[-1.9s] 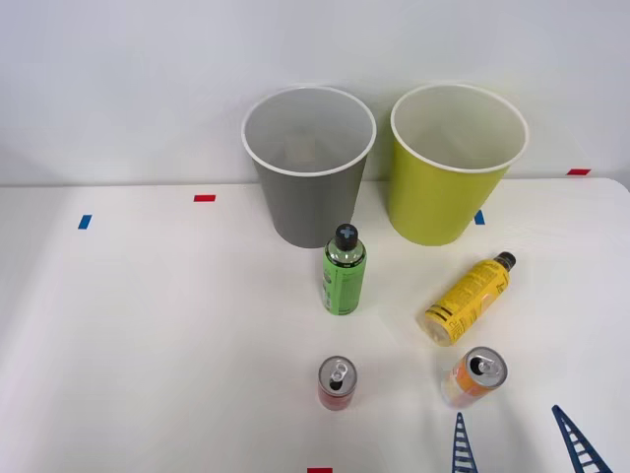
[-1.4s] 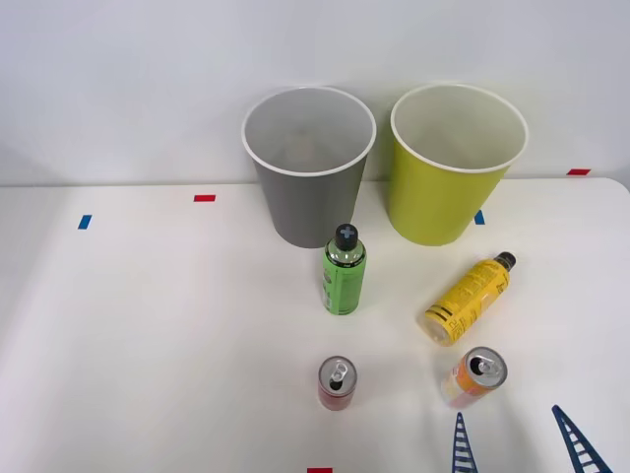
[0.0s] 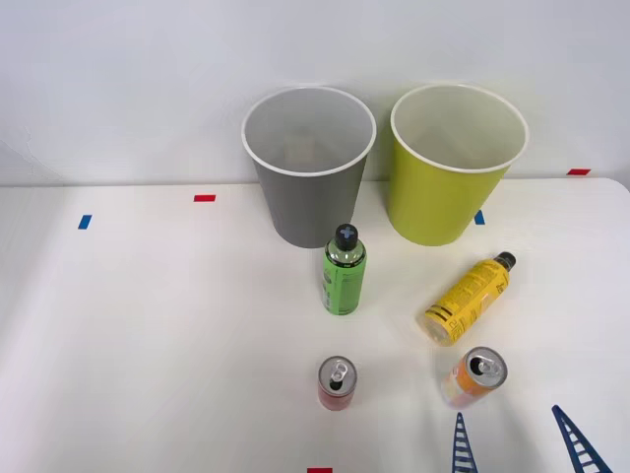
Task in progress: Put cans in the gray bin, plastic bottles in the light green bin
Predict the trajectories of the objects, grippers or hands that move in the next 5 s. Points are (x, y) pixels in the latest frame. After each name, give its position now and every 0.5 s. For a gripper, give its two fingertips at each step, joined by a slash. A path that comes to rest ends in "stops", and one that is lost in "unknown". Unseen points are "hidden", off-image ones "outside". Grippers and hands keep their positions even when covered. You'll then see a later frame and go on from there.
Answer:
robot's right gripper: (465, 417)/(555, 411) (465, 417)/(555, 411) (465, 417)/(555, 411) (465, 417)/(555, 411) (465, 417)/(555, 411) (469, 424)/(560, 421) (473, 420)/(557, 427) (454, 406)/(533, 408) (437, 379)/(512, 379) (433, 363)/(506, 362) (433, 354)/(505, 352)

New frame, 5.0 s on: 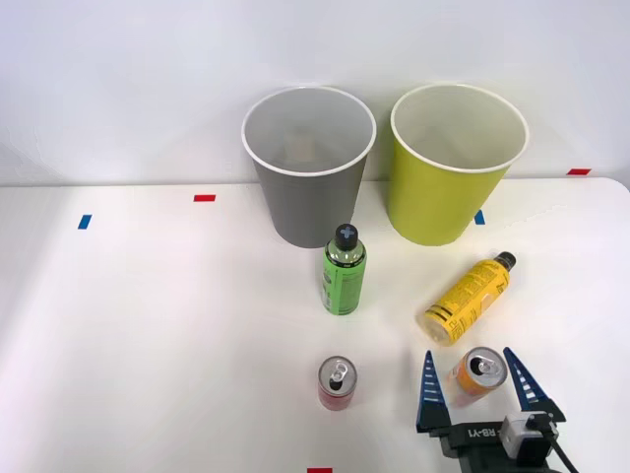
orange and white can: (474, 377) (475, 378) (481, 381) (475, 323) (469, 265) (436, 165) (376, 102) (323, 80) (302, 95) (303, 146) hidden
robot's right gripper: (433, 354)/(505, 352) (459, 355)/(482, 355) (477, 354)/(479, 354) (487, 305)/(489, 305) (457, 231)/(458, 231) (424, 129)/(426, 128) (363, 67)/(364, 66) (305, 52)/(306, 51) (288, 40)/(290, 40) (270, 46)/(312, 34) (269, 44)/(335, 20)

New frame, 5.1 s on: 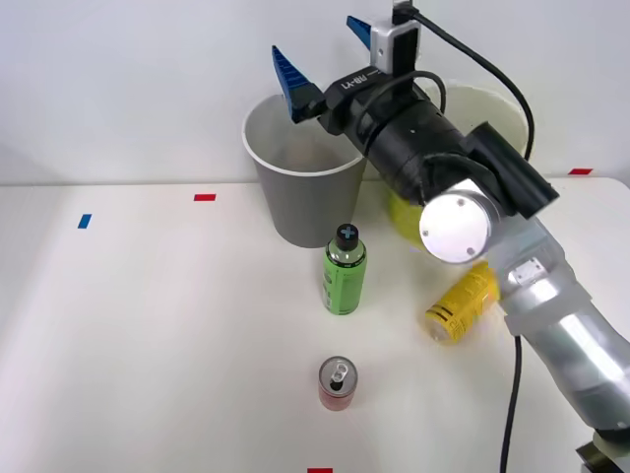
robot's right gripper: (278, 48)/(346, 21) (356, 96)/(430, 68) (471, 180)/(555, 165) (530, 264)/(622, 265) (544, 312)/outside (537, 335)/(628, 343) (513, 384)/(593, 396) (502, 424)/(587, 429) (493, 440)/(582, 446) stops

